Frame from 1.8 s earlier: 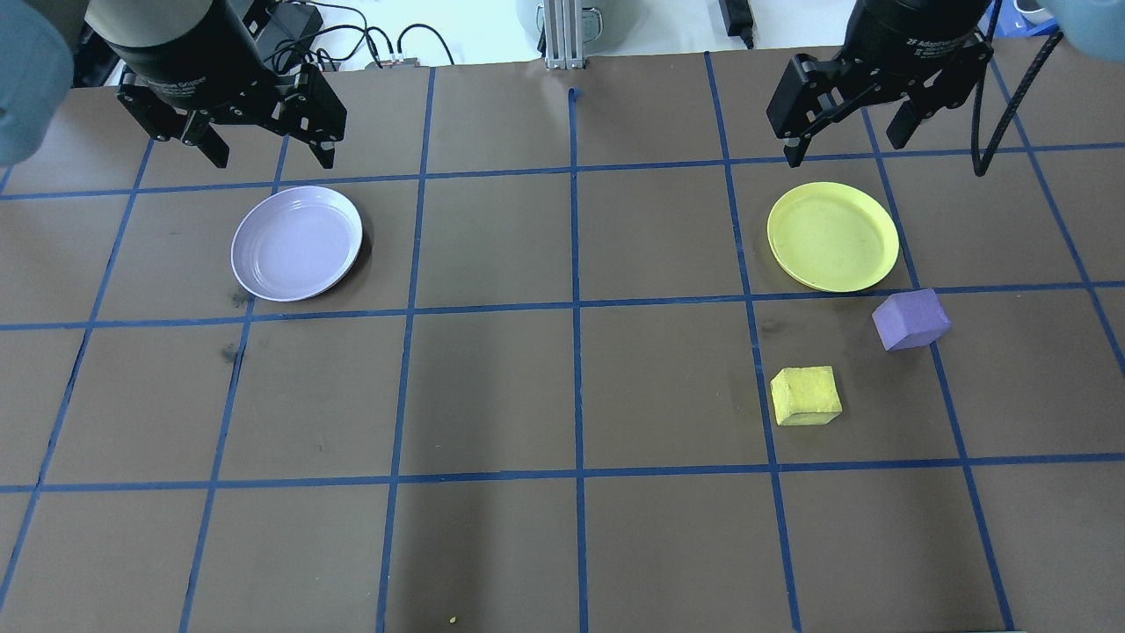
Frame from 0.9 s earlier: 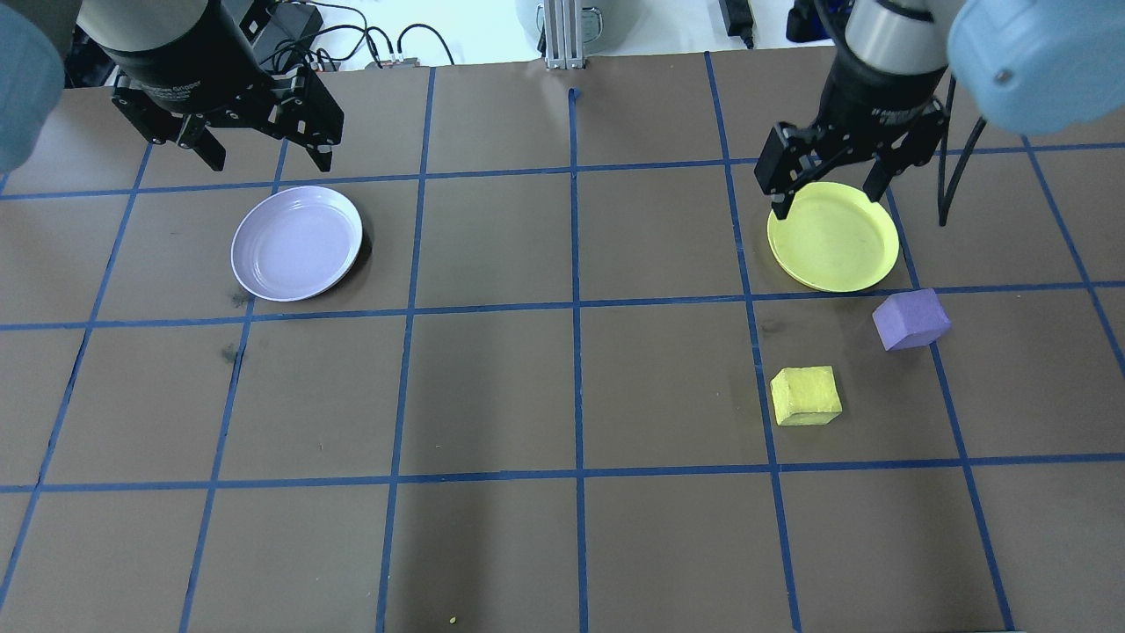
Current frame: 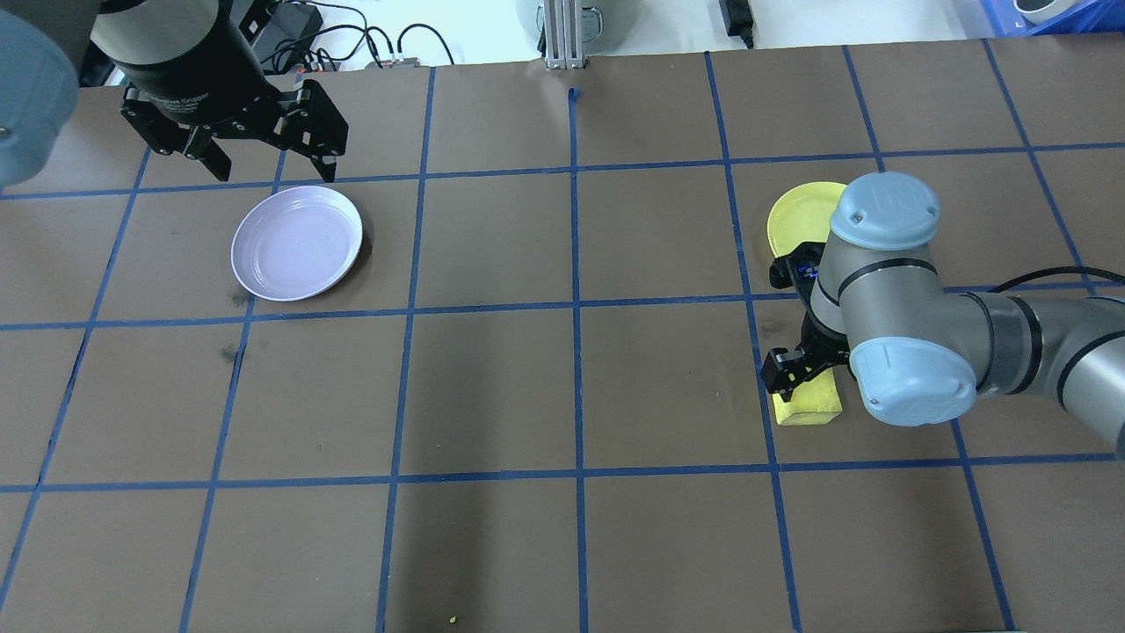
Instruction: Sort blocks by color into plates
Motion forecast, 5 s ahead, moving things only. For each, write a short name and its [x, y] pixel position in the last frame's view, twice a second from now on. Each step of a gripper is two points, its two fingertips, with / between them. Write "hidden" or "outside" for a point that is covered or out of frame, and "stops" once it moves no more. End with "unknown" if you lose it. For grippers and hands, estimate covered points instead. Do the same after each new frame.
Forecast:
yellow foam block: [805, 396] [802, 396] [824, 329] [845, 266] [854, 230] [843, 227] [840, 227] [840, 227] [840, 227] [840, 227] hidden
purple foam block: hidden hidden hidden [911, 320] [911, 320] [911, 320] [911, 320] [908, 321] [895, 319] [818, 323] [682, 340]
left gripper: [223, 179]/[331, 181] [225, 181]/[331, 181] [225, 181]/[331, 181] [226, 181]/[331, 181] [225, 178]/[331, 179] [219, 177]/[325, 179] [211, 183]/[319, 185] [204, 191]/[314, 192] [198, 198]/[311, 198] [195, 202]/[309, 204] [195, 207]/[309, 209]
right gripper: [784, 399]/[856, 378] [774, 405]/[834, 383] [798, 336]/[857, 314] [820, 272]/[879, 251] [828, 237]/[885, 217] [827, 231]/[890, 218] [864, 262]/[928, 252] [881, 315]/[943, 297] [873, 338]/[932, 317] [798, 339]/[855, 322] [659, 354]/[715, 341]

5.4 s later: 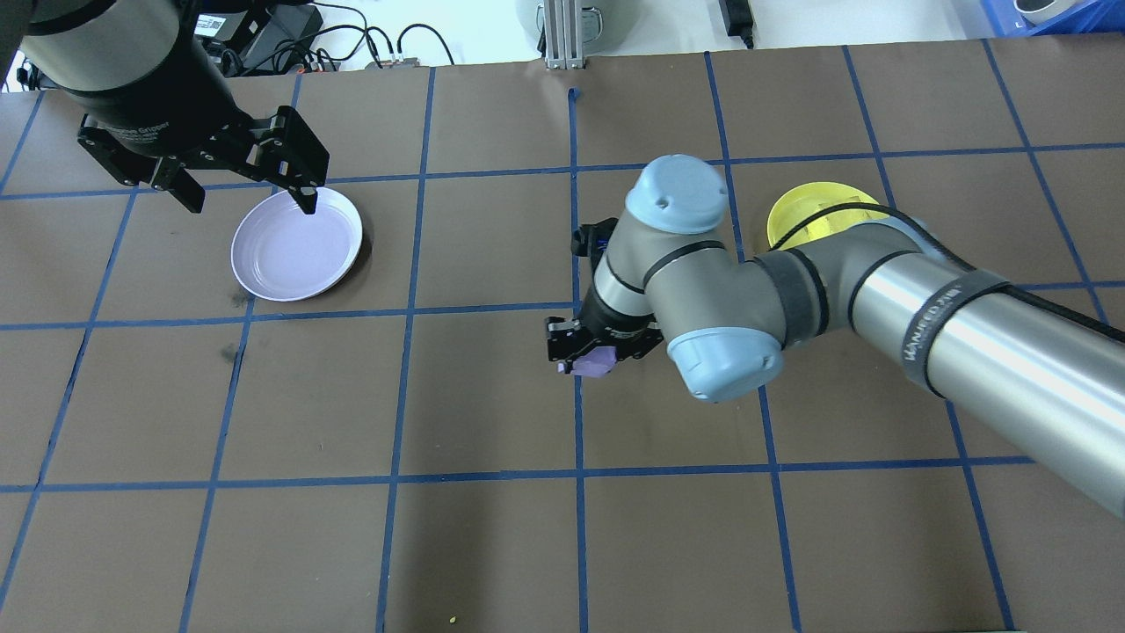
purple foam block: [589, 352] [518, 345] [513, 345] [513, 345] [513, 345] [513, 345] [513, 345] [513, 345] [513, 345] [514, 344] [478, 329]
left gripper: [195, 211]/[309, 213] [195, 219]/[309, 221] [206, 226]/[319, 227] [277, 251]/[385, 245] [379, 293]/[480, 285] [434, 338]/[525, 334] [455, 361]/[537, 355] [469, 367]/[546, 358] [477, 365]/[549, 356] [483, 361]/[547, 353] [452, 329]/[504, 327]
right gripper: [564, 368]/[619, 355] [496, 358]/[556, 351] [527, 329]/[601, 325] [657, 271]/[745, 270] [748, 234]/[849, 233] [758, 231]/[865, 228] [758, 236]/[866, 232] stops

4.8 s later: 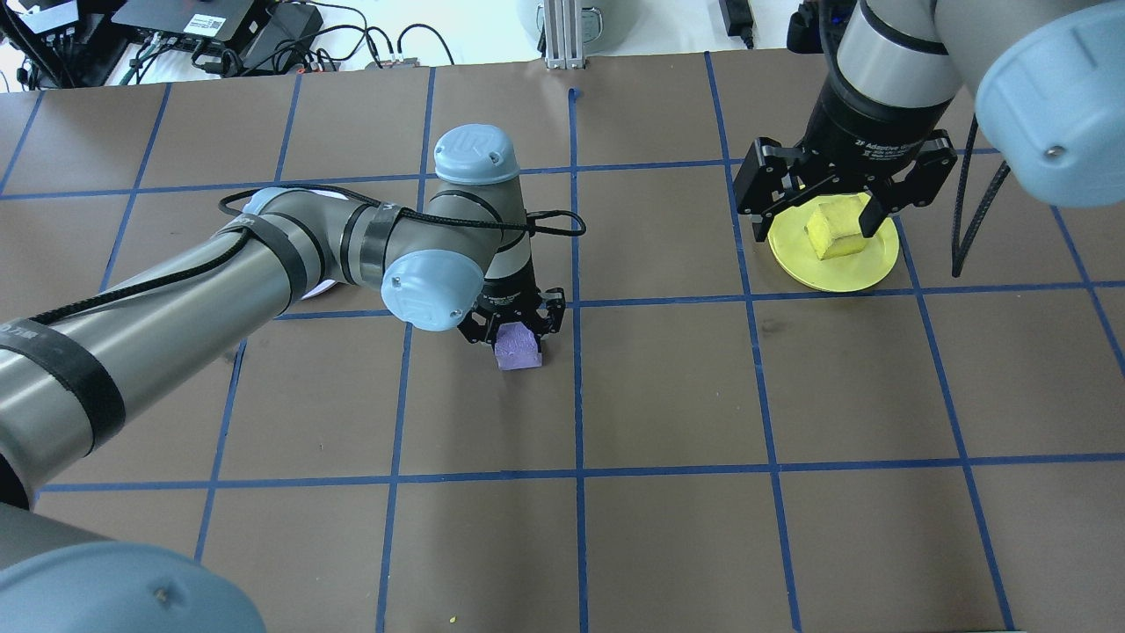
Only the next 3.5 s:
purple foam block: [517, 343] [437, 313] [330, 257] [279, 233] [288, 232] stops
left gripper: [490, 346]/[540, 341] [410, 310]/[465, 312] [297, 250]/[354, 262] [246, 225]/[296, 244] [253, 225]/[306, 239] [244, 224]/[310, 230] [257, 213]/[336, 214] [281, 209]/[377, 207]

